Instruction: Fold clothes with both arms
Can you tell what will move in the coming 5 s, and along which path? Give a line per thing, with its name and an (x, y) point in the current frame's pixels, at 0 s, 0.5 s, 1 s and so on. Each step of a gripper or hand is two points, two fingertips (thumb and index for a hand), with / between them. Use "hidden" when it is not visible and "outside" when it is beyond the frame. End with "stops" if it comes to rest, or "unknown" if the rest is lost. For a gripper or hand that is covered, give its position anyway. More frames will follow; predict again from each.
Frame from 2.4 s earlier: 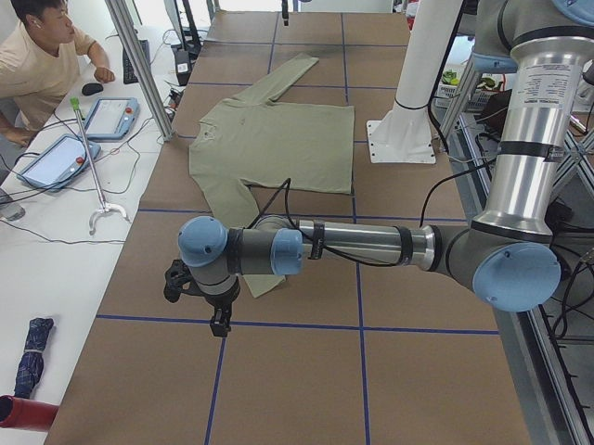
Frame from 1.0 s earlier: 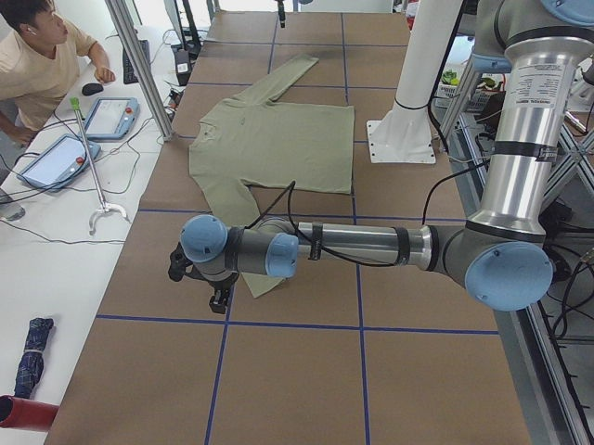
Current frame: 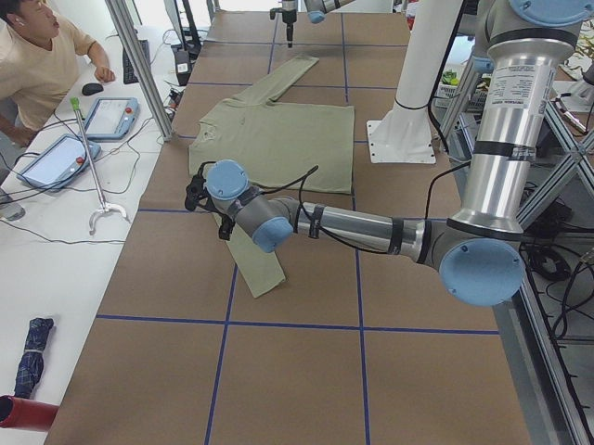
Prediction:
robot's right gripper: (291, 49)/(292, 43) (300, 54)/(302, 49) (302, 57)/(303, 53) (302, 56)/(302, 56) (302, 55)/(302, 55) (294, 54)/(294, 54) (275, 60)/(275, 60) (254, 82)/(254, 82) (230, 95)/(230, 95) (233, 124)/(233, 124) (238, 138)/(238, 138)

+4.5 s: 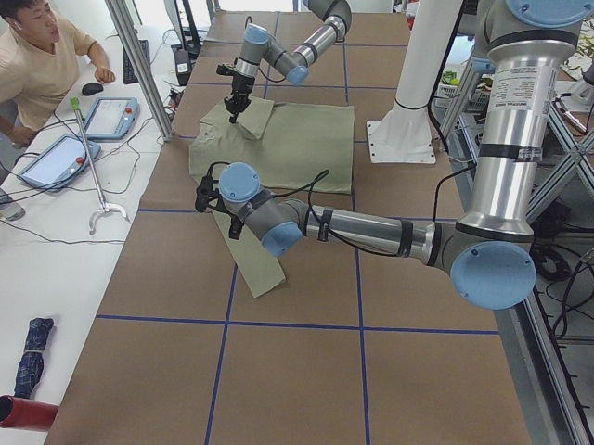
robot's left gripper: (237, 230)/(245, 201) (237, 230)/(245, 201) (239, 232)/(246, 203) (240, 232)/(247, 203) (240, 236)/(246, 207) (232, 253)/(238, 224) (232, 273)/(235, 245) (242, 285)/(245, 260) (247, 295)/(250, 272) (252, 298)/(254, 276) (254, 300)/(256, 280)
robot's right gripper: (232, 123)/(233, 123) (237, 138)/(237, 138) (240, 143)/(240, 143) (235, 145)/(235, 145) (227, 144)/(238, 144) (222, 116)/(236, 118) (226, 96)/(239, 98) (232, 90)/(245, 91) (240, 70)/(251, 71) stops

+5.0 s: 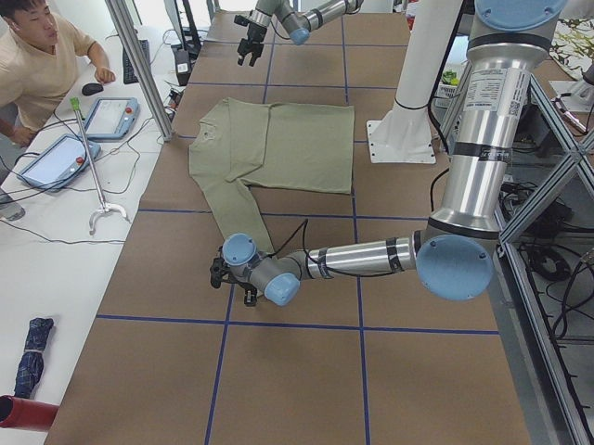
olive green long-sleeve shirt: (262, 162) (262, 162) (262, 161) (264, 159) (266, 156) (266, 151) (268, 149) stops
robot's left gripper: (254, 300)/(256, 280) (256, 299)/(257, 283) (258, 291)/(258, 289) (260, 248)/(260, 247) (248, 174)/(248, 173) (248, 121)/(248, 120) (244, 93)/(244, 92) (254, 89)/(254, 89) (264, 86)/(264, 86) (266, 89)/(266, 88) (267, 90)/(266, 79)
robot's right gripper: (241, 66)/(251, 68) (241, 66)/(251, 67) (241, 66)/(251, 67) (241, 63)/(251, 65) (244, 57)/(254, 58) (250, 51)/(259, 52) (253, 51)/(262, 51) stops

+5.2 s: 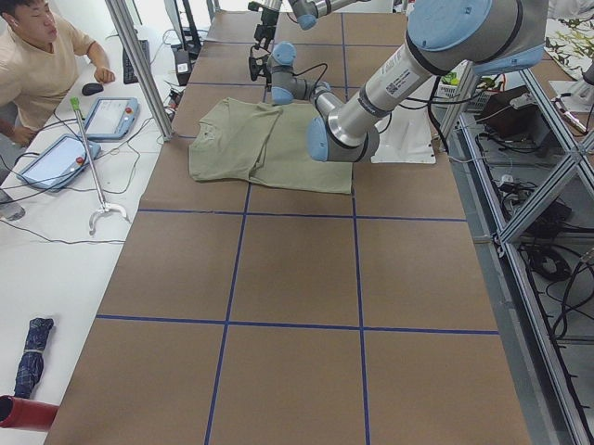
hand on the left: (33, 133)/(28, 145) (33, 133)/(28, 145) (33, 133)/(28, 145) (34, 133)/(28, 144) (35, 132)/(29, 144) (37, 116)/(37, 128) (39, 97)/(45, 108) (41, 77)/(54, 89) (30, 70)/(41, 75) (14, 67)/(22, 65) (13, 69)/(21, 70)
hand on the right: (97, 78)/(104, 83) (95, 76)/(103, 81) (94, 75)/(102, 80) (84, 76)/(92, 80) (66, 78)/(74, 84) (58, 77)/(65, 82) (52, 74)/(58, 79) (46, 71)/(51, 76) outside outside outside
robot's left gripper: (267, 88)/(265, 73) (266, 99)/(265, 83) (267, 116)/(265, 99) (278, 115)/(276, 96) (283, 116)/(281, 95) (283, 117)/(281, 97) (282, 119)/(280, 99) (282, 120)/(280, 100) (282, 121)/(280, 101) (282, 121)/(280, 101) (292, 136)/(288, 117)
robot's right gripper: (258, 51)/(266, 51) (274, 68)/(283, 67) (303, 85)/(311, 84) (323, 88)/(332, 87) (336, 98)/(345, 96) (338, 106)/(348, 103) (344, 109)/(353, 105) (347, 110)/(356, 107) (348, 111)/(354, 109) (352, 111)/(352, 110) (353, 110)/(354, 110)

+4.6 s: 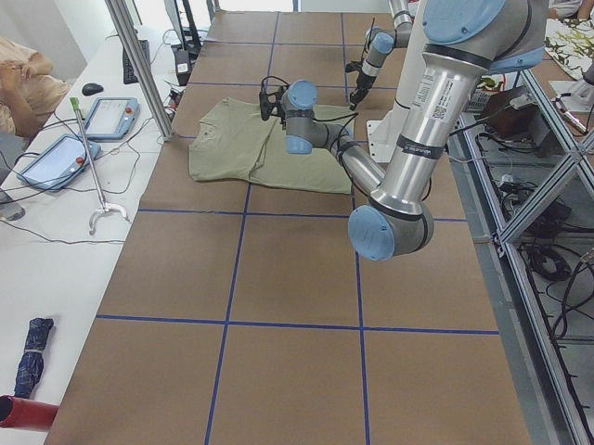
olive green long-sleeve shirt: (270, 146) (270, 146) (270, 146) (270, 146) (270, 146) (270, 146) (270, 146) (270, 146) (270, 146) (275, 143) (281, 140)
hand on the left: (13, 67)/(20, 64) (14, 70)/(22, 71) (16, 71)/(24, 73) (22, 67)/(28, 66) (27, 63)/(32, 58) (23, 63)/(28, 57) (20, 62)/(24, 55) stops
hand on the right: outside outside outside outside (22, 60)/(14, 58) (17, 61)/(10, 59) (13, 63)/(5, 60) stops
robot's left gripper: (282, 124)/(280, 104) (300, 139)/(295, 122) (325, 157)/(319, 142) (334, 169)/(327, 154) (347, 186)/(341, 172) (350, 194)/(344, 183) (349, 194)/(345, 186) (349, 194)/(345, 188) (348, 192)/(347, 191) (351, 181)/(351, 180) (366, 164)/(365, 163)

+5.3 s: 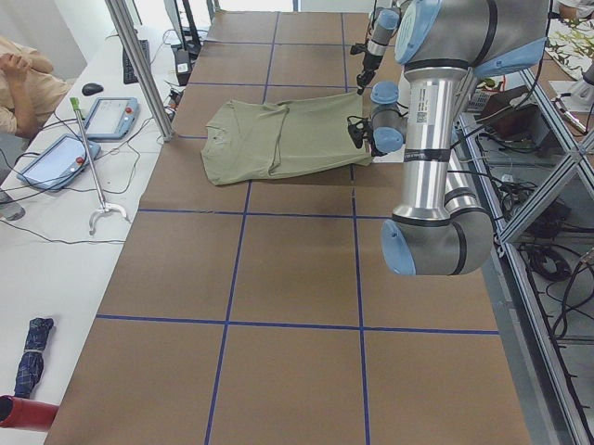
olive green long-sleeve shirt: (285, 138) (282, 139) (273, 141) (264, 142) (256, 142) (252, 142) stops
robot's left gripper: (374, 155)/(373, 155) (367, 146)/(367, 146) (329, 146)/(329, 145) (291, 148)/(291, 147) (258, 152)/(258, 151) (235, 162)/(235, 161) (222, 167)/(222, 166) (216, 173)/(216, 173) stops
robot's right gripper: (360, 95)/(360, 94) (349, 83)/(349, 83) (327, 82)/(327, 82) (296, 88)/(296, 88) (268, 87)/(268, 87) (251, 87)/(251, 87) (245, 92)/(246, 92) (243, 95)/(243, 95) (238, 95)/(238, 95) stops

